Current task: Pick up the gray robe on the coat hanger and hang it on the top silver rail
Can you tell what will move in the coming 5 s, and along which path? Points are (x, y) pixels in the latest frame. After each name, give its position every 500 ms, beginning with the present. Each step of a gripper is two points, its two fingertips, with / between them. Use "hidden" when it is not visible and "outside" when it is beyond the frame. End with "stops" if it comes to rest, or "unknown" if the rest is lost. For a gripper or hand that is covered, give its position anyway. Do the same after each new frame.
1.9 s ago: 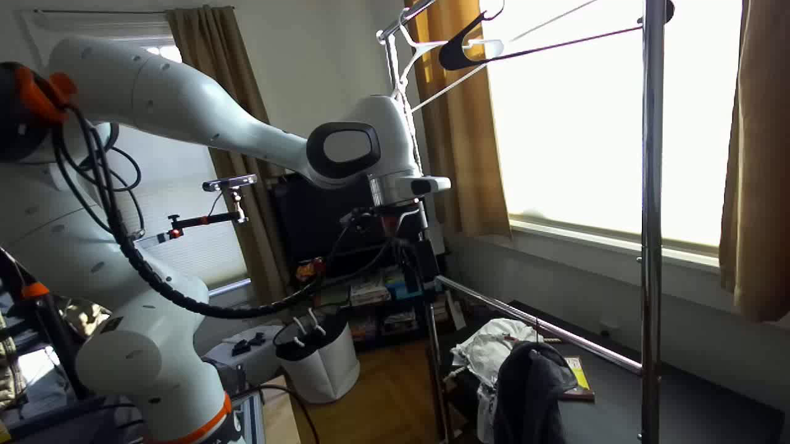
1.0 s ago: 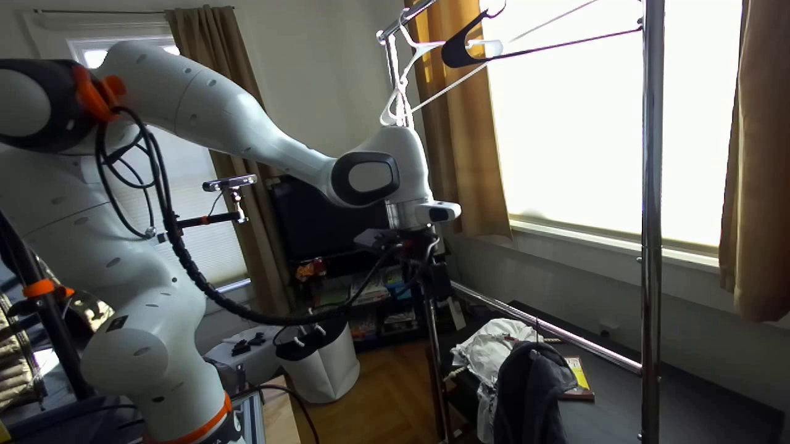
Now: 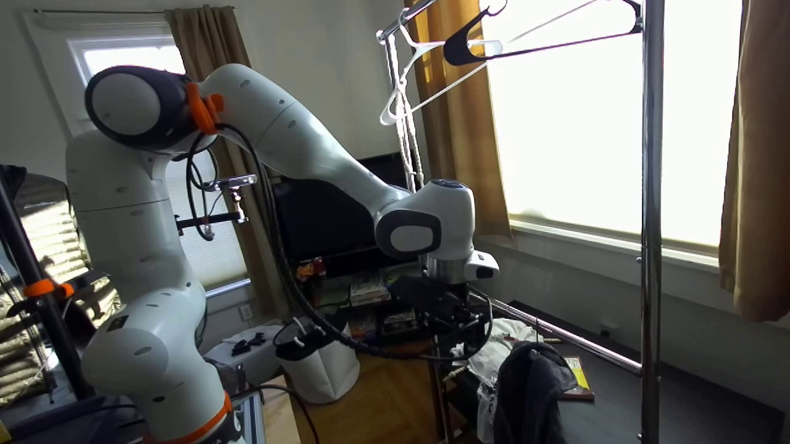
gripper: (466, 357)/(433, 338) (492, 359)/(448, 339) (500, 340)/(456, 328) (522, 332)/(479, 332) (543, 387)/(497, 389) (535, 403)/(492, 401) (559, 383)/(516, 380) (558, 397)/(516, 393) (558, 400)/(519, 397) (539, 401)/(524, 400) (516, 388)/(511, 388)

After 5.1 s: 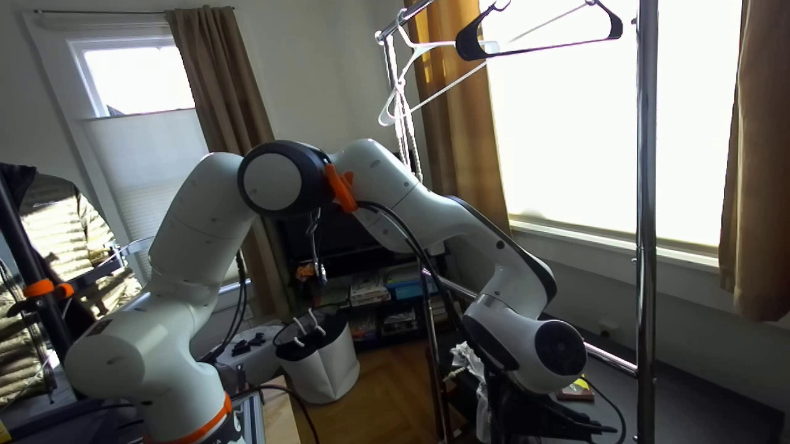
gray robe on coat hanger: (525, 397) (500, 395) (456, 380) (433, 350) (432, 344) (452, 328) (467, 313) (465, 299) (460, 262) (466, 257) (457, 260)
gripper: (513, 384)/(509, 383) (490, 355)/(486, 355) (431, 331)/(426, 331) (394, 263)/(389, 262) (397, 240)/(392, 239) (418, 191)/(413, 189) (424, 163)/(419, 161) (444, 162)/(439, 161) (447, 100)/(442, 99) (448, 95)/(443, 94) (438, 106)/(434, 105)

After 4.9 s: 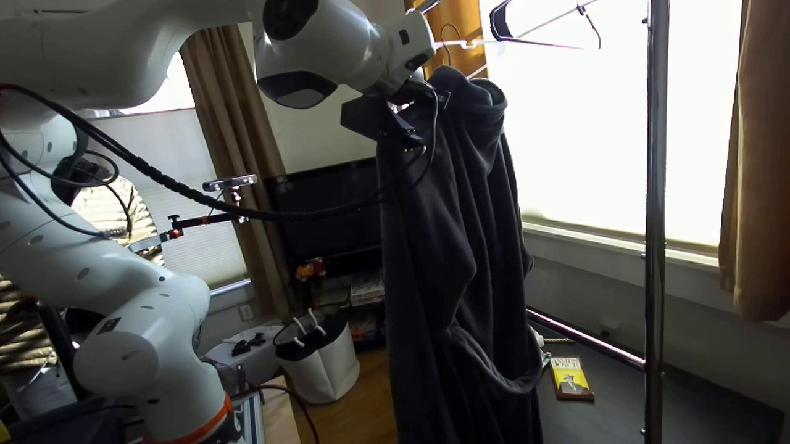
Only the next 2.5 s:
gray robe on coat hanger: (458, 264) (448, 234) (453, 213) (461, 210) (467, 218) (470, 224)
gripper: (442, 109)/(438, 108) (424, 65)/(421, 64) (426, 41)/(423, 40) (446, 40)/(443, 39) outside (454, 29)/(417, 24)

